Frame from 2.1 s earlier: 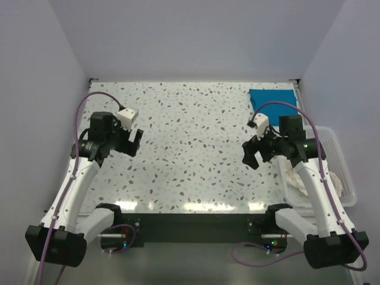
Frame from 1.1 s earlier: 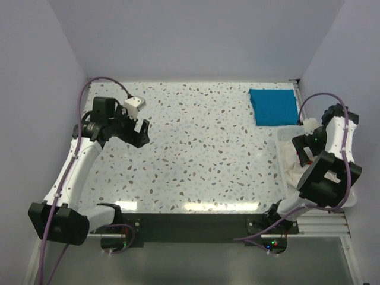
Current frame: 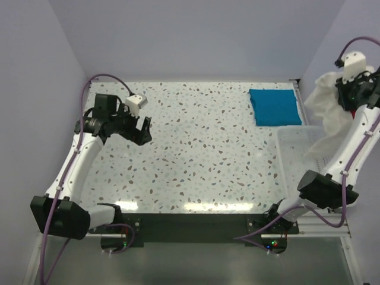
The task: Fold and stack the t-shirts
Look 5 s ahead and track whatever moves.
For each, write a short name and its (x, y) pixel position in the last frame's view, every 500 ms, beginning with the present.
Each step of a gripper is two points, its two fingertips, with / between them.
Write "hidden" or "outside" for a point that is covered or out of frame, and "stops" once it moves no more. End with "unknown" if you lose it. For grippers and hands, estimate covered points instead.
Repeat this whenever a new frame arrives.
white t-shirt with red print: (335, 110) (265, 133) (195, 157) (189, 157) (189, 152) (185, 150) (181, 148) (182, 139) (185, 127) stops
robot's left gripper: (135, 128)/(151, 138) (123, 108)/(141, 116) (121, 114)/(140, 121) (141, 139)/(154, 145) (154, 134)/(154, 134) (133, 75)/(133, 75) (128, 127)/(128, 127) (150, 109)/(151, 109) (118, 107)/(130, 106) (126, 131)/(138, 131) (129, 126)/(129, 126)
robot's right gripper: (340, 101)/(343, 100) (250, 94)/(251, 93) (196, 132)/(205, 123) (210, 173)/(214, 161) (217, 164)/(217, 164) (216, 89)/(216, 89) (223, 138)/(223, 138) (227, 111)/(227, 111) (214, 126)/(219, 118) (195, 156)/(198, 146) (193, 144)/(193, 144)

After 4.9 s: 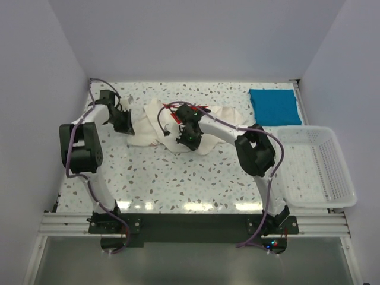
white t-shirt with red print: (185, 126) (181, 140) (177, 152) (177, 152) (168, 147) (166, 144) (169, 145) (172, 146) stops
robot's left gripper: (133, 133)/(134, 133) (107, 118)/(107, 118) (117, 155)/(121, 166) (126, 142)/(133, 148) (135, 135)/(135, 135) (139, 114)/(139, 114) (161, 145)/(161, 145) (142, 114)/(146, 123) (148, 131)/(147, 142) (155, 128)/(153, 140) (157, 131)/(156, 137)
robot's right gripper: (193, 149)/(193, 149) (214, 150)/(214, 150) (229, 155)/(229, 155) (230, 156)/(230, 156) (229, 152)/(229, 152) (224, 138)/(224, 138) (225, 144)/(225, 144) (227, 148)/(227, 148) stops

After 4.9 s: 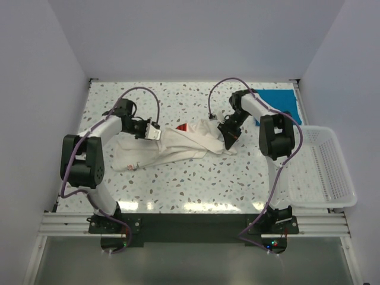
white t-shirt with red print: (172, 146) (172, 146) (172, 146) (171, 146) (170, 145) (170, 145) (169, 144) (169, 144) (169, 144) (169, 144) (164, 138)
robot's left gripper: (157, 131)/(156, 136) (160, 132)/(157, 143) (158, 138)/(158, 138) (149, 128)/(149, 128) (142, 132)/(142, 132) (137, 132)/(137, 132) (130, 131)/(130, 131) (129, 129)/(129, 129) (128, 129)/(128, 129) (128, 130)/(128, 130) (110, 106)/(110, 106)
robot's right gripper: (227, 149)/(227, 149) (227, 149)/(227, 149) (227, 144)/(227, 144) (229, 138)/(233, 135) (227, 142)/(230, 140) (218, 148)/(222, 143) (229, 121)/(230, 119) (221, 128)/(228, 124) (218, 136)/(225, 131) (227, 135)/(231, 133) (231, 121)/(231, 121)

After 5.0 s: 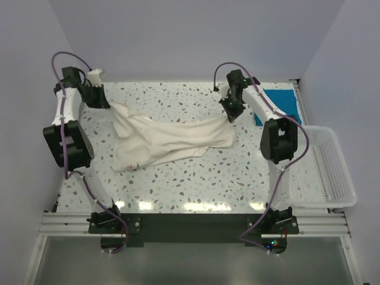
white t-shirt with red print: (164, 138) (172, 97) (162, 63) (169, 110) (176, 158) (180, 155) (180, 154) (180, 154) (180, 154) (179, 153) (172, 149)
robot's left gripper: (109, 106)/(109, 106) (76, 52)/(76, 52) outside outside (81, 96)/(81, 96) (112, 99)/(112, 99) (116, 104)/(116, 104) (100, 95)/(108, 96) (121, 145)/(124, 145) (114, 156)/(116, 156) (105, 124)/(110, 126)
robot's right gripper: (231, 121)/(231, 120) (237, 57)/(237, 57) (283, 21)/(284, 21) (321, 13)/(321, 13) (234, 82)/(234, 82) (221, 98)/(221, 98) (223, 96)/(223, 96) (224, 102)/(233, 91) (234, 121)/(239, 114) (243, 150)/(246, 145) (229, 164)/(231, 159)

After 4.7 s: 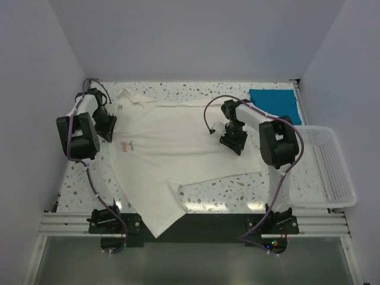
white t-shirt with red print: (175, 149) (170, 149) (166, 149) (165, 154) stops
robot's left gripper: (109, 141)/(111, 141) (106, 124)/(111, 127) (111, 161)/(114, 163) (107, 181)/(108, 182) (99, 102)/(107, 106) (106, 88)/(116, 91) (115, 94)/(124, 99) (123, 90)/(129, 95) (126, 86)/(126, 86) (118, 77)/(118, 77) (108, 100)/(108, 100)
robot's right gripper: (239, 155)/(241, 150) (229, 161)/(232, 156) (234, 164)/(237, 159) (236, 177)/(238, 172) (225, 117)/(230, 110) (225, 125)/(230, 119) (229, 120)/(229, 120) (229, 118)/(229, 118) (230, 110)/(230, 110) (231, 104)/(231, 104) (232, 105)/(232, 105)

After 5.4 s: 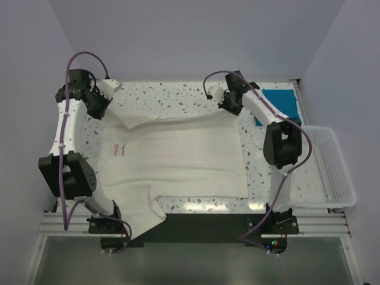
robot's left gripper: (103, 115)/(103, 115) (104, 143)/(104, 143) (108, 161)/(109, 162) (96, 127)/(102, 127) (107, 127)/(113, 125) (113, 132)/(113, 132) (108, 140)/(108, 140) (104, 129)/(107, 128) (100, 122)/(106, 121) (106, 132)/(111, 130) (105, 120)/(111, 118)
robot's right gripper: (234, 113)/(234, 113) (236, 123)/(236, 123) (236, 129)/(236, 129) (236, 135)/(236, 135) (235, 137)/(235, 137) (235, 136)/(235, 136) (236, 140)/(236, 140) (234, 141)/(237, 134) (230, 126)/(233, 122) (229, 131)/(232, 128) (223, 119)/(228, 113)

